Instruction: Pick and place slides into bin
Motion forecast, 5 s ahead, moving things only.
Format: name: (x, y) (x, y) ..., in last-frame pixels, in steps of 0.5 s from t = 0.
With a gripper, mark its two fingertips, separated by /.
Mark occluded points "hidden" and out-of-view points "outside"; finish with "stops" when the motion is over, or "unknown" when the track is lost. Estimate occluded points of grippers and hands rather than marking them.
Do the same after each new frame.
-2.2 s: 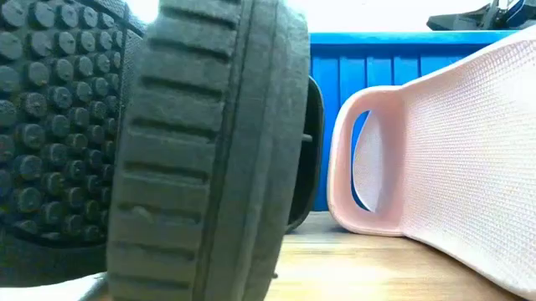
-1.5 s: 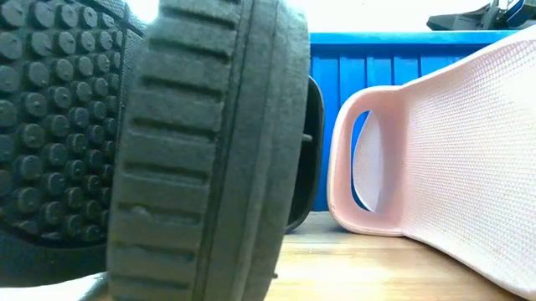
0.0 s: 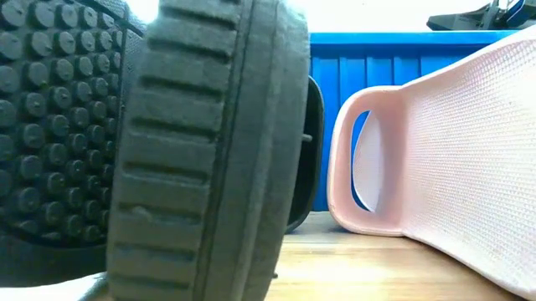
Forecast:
black robot gripper: (427, 23)/(430, 18) (427, 23)/(430, 18) (427, 23)/(430, 18) (432, 13)/(435, 9) outside outside outside outside outside outside outside

